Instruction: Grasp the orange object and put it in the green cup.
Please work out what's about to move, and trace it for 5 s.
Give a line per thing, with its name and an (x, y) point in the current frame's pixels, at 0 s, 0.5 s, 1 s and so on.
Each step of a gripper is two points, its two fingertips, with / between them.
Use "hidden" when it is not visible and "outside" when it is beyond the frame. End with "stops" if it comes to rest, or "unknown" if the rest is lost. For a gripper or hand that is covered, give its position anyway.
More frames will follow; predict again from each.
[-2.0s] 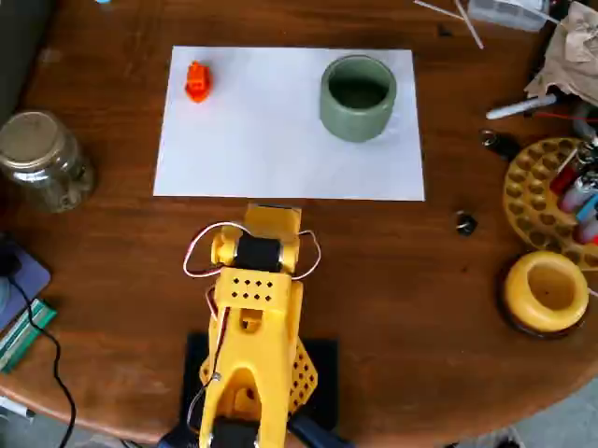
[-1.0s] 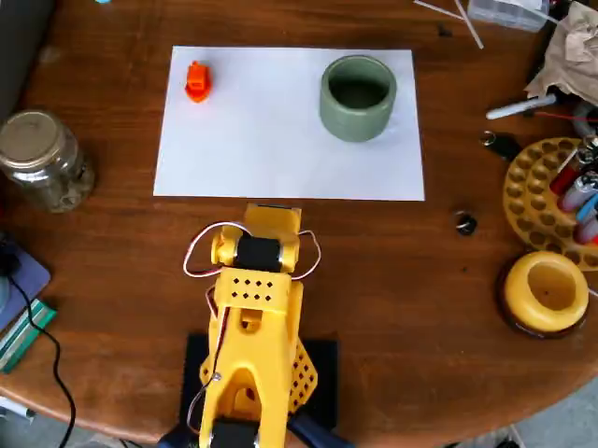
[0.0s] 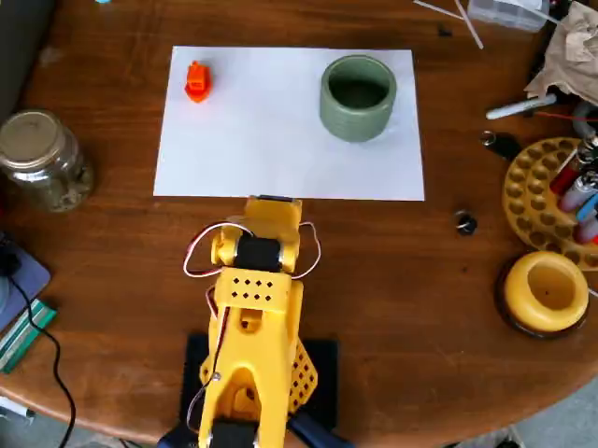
orange toy boat: (198, 81) (198, 81) (198, 81) (198, 81) (198, 81) (198, 81) (192, 80) (241, 54) (296, 36) (359, 55) (364, 75)
gripper: (280, 223)/(280, 222) (265, 111)/(265, 111) (236, 109)/(237, 109) (187, 105)/(187, 105) (180, 83)/(210, 77) (180, 69)/(208, 64) (179, 67)/(187, 66) (203, 51)/(207, 51) (301, 19)/(306, 19) (368, 40)/(373, 42) (365, 53)/(369, 54)

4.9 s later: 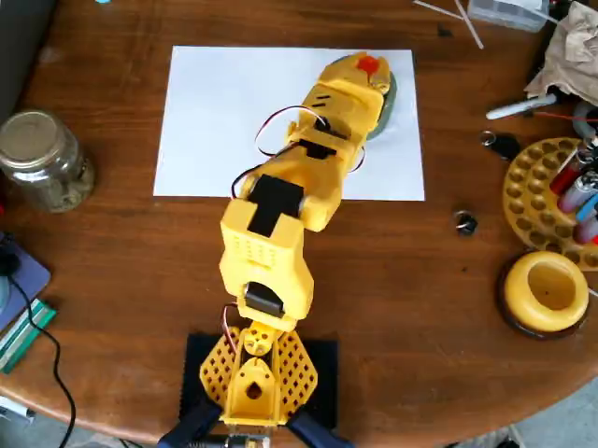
orange toy boat: (365, 70) (360, 96) stops
gripper: (368, 52)/(372, 54) (358, 48)/(381, 56) (327, 47)/(327, 47) (301, 103)/(301, 103) (288, 193)/(288, 193) (281, 232)/(281, 232) stops

